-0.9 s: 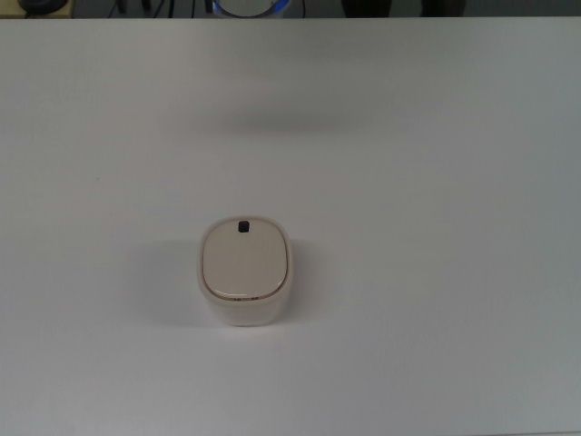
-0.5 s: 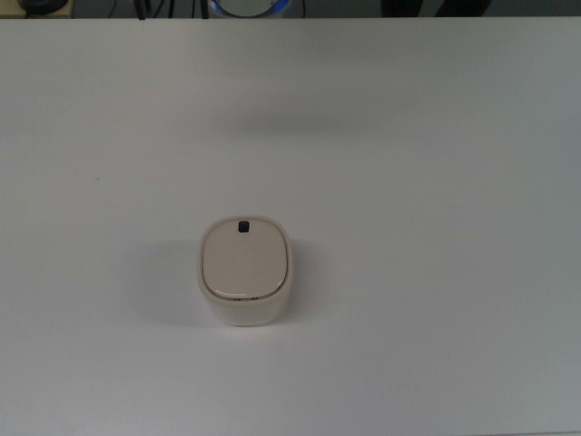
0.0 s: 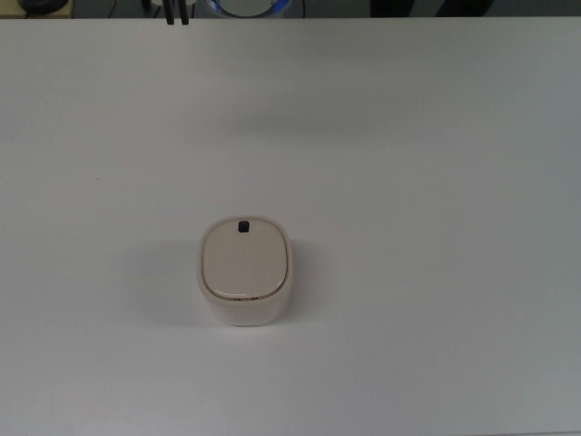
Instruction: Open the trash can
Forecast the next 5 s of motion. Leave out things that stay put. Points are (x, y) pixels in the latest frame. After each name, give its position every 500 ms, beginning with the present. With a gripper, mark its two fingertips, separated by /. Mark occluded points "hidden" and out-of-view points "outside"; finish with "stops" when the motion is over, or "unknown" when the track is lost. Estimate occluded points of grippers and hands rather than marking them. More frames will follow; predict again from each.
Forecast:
black robot gripper: (171, 24)/(185, 24) (190, 43)/(197, 43) (202, 133)/(209, 133) (220, 204)/(226, 204) (235, 230)/(240, 230) (235, 233)/(240, 233) (231, 218)/(237, 218) (218, 168)/(224, 168) (188, 114)/(210, 113) (156, 90)/(221, 87) (145, 80)/(225, 77)

